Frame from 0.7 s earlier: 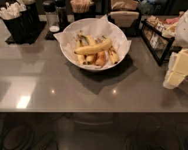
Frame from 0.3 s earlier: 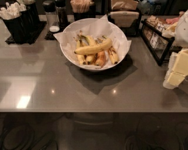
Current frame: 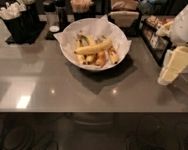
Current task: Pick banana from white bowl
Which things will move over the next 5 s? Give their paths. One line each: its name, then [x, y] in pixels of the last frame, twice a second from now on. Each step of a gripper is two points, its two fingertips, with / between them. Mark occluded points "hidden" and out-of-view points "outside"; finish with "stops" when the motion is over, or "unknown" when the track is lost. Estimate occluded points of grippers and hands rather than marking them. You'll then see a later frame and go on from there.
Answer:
yellow banana: [94, 49] [94, 49] [94, 49] [94, 49] [94, 49] [94, 49] [94, 49] [94, 49] [94, 49] [94, 47] [96, 43]
robot gripper with cream fingers: [157, 33]/[162, 83] [130, 29]/[138, 69] [121, 27]/[130, 64] [117, 27]/[126, 62] [99, 27]/[110, 57] [99, 28]/[110, 58] [96, 31]/[106, 59] [92, 35]/[100, 59] [92, 42]/[96, 55] [94, 42]/[96, 52] [96, 38]/[98, 49]

